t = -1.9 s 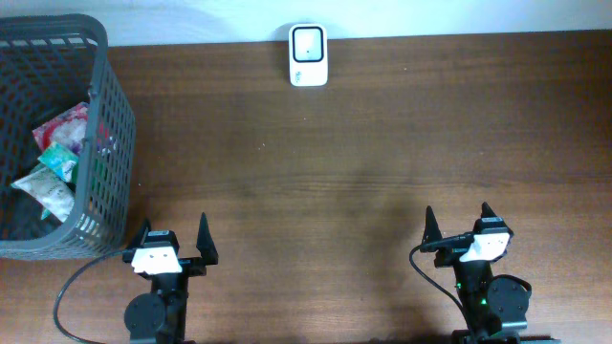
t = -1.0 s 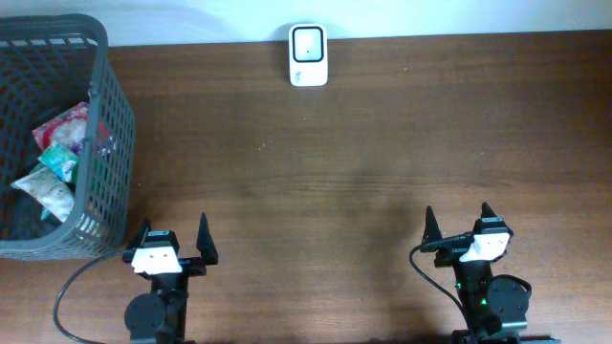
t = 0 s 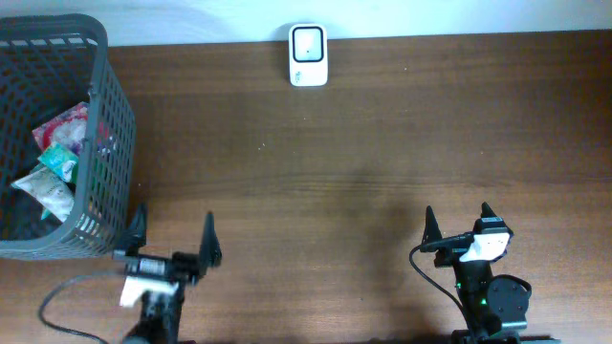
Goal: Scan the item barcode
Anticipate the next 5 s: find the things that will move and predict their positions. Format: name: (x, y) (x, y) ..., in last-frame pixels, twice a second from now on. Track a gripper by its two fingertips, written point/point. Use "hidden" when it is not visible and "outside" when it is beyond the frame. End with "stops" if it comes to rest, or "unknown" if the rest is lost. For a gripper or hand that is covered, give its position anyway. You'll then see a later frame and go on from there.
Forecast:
white tube with gold cap: (50, 194) (50, 194) (50, 194) (50, 194) (50, 194) (50, 194) (53, 196) (53, 196) (44, 140) (8, 44) (167, 83)
robot's left gripper: (147, 202)/(207, 211) (89, 216)/(180, 235) (122, 50)/(191, 70) outside/(17, 36) outside/(17, 147) (27, 213)/(54, 188) (53, 223)/(83, 198) (73, 216)/(77, 212) (30, 127)/(33, 123) outside (218, 24)/(224, 21)

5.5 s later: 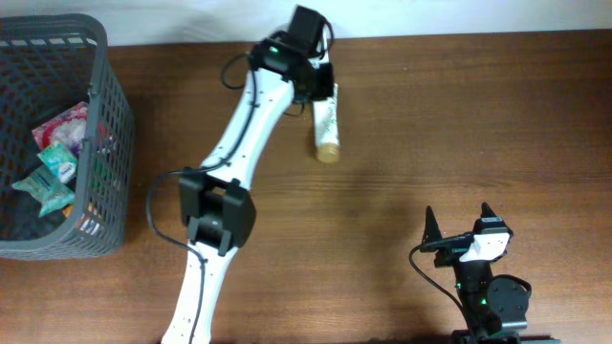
small teal tissue pack: (58, 161) (58, 161) (58, 161) (59, 162) (59, 163) (60, 163) hidden (159, 23) (241, 81) (302, 138) (306, 149)
robot's left gripper: (321, 94)/(329, 93) (331, 114)/(341, 114) (105, 24)/outside outside/(19, 112) (21, 168)/(48, 141) (53, 173)/(77, 155) (57, 159)/(57, 159) (51, 28)/(51, 28) (268, 76)/(268, 76) (299, 135)/(306, 134) (250, 63)/(277, 59)

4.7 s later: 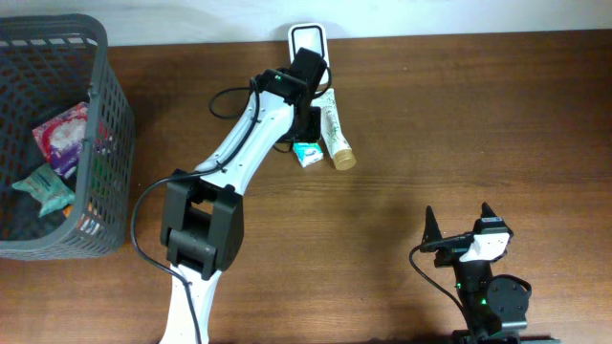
pink and purple package: (70, 139) (70, 139) (70, 139) (70, 139) (71, 140) (51, 111) (115, 44) (314, 52) (378, 101) (369, 129) (369, 129)
robot's left gripper: (291, 136)/(309, 136) (133, 31)/(185, 8) outside/(30, 82) (31, 150)/(62, 119) (53, 167)/(74, 144) (60, 140)/(60, 140) (26, 9)/(26, 9) (306, 44)/(306, 44) (367, 113)/(368, 112) (340, 132)/(351, 128) (315, 74)/(362, 57)

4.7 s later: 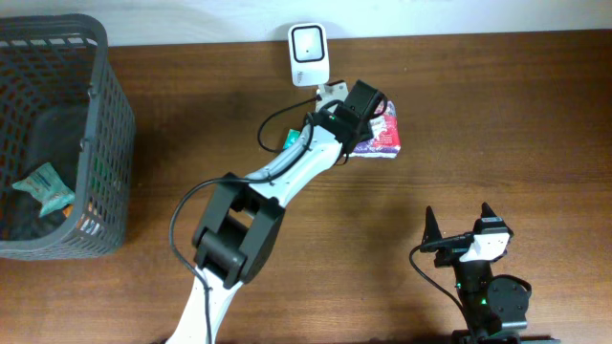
mint green pouch: (45, 189) (45, 189) (45, 189) (45, 189) (38, 178) (32, 167) (135, 75) (227, 97) (256, 148) (258, 157) (259, 157)
robot's left gripper: (331, 132)/(359, 123) (230, 35)/(284, 14) outside (8, 189)/(51, 161) (38, 198)/(63, 180) (33, 171)/(38, 166) (81, 28)/(86, 23) (244, 102)/(250, 103) (253, 137)/(274, 138) (207, 63)/(227, 61) (236, 154)/(262, 148)

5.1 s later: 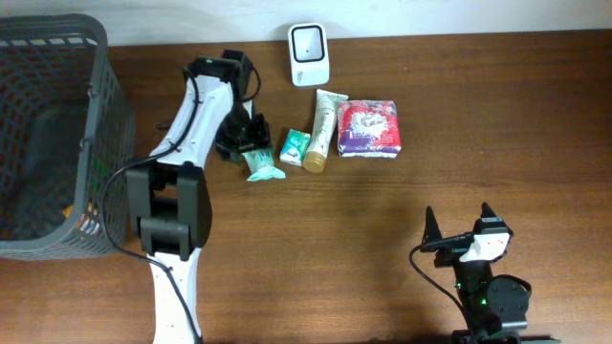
mint green pouch: (259, 158) (264, 144) (268, 140) stops
small orange tissue pack: (81, 216) (81, 216) (81, 216) (81, 216) (81, 216) (81, 216) (82, 216) (59, 184) (41, 97) (79, 72) (145, 103)
robot's left gripper: (244, 162)/(270, 155) (260, 145)/(267, 144) (264, 134)/(283, 131) (43, 38)/(92, 11) outside/(30, 127) (36, 219)/(63, 190) (76, 228)/(90, 213) (77, 204)/(77, 204) (14, 80)/(14, 80) (98, 37)/(98, 37) (233, 102)/(233, 102)

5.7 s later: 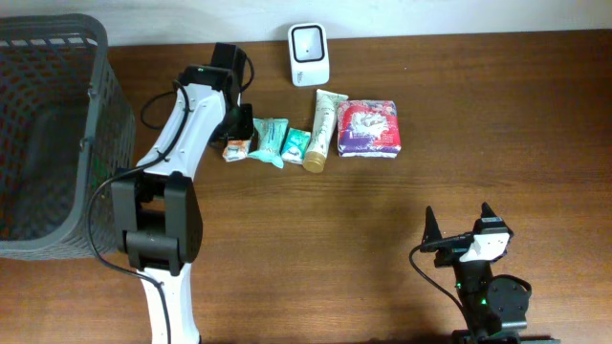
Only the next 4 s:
robot's left gripper: (224, 137)/(242, 136) (68, 32)/(129, 3) (16, 137)/(52, 94) (58, 182)/(85, 140) (87, 193)/(109, 152) (62, 200)/(84, 165) (77, 206)/(97, 172) (70, 212)/(96, 174) (78, 207)/(95, 183)

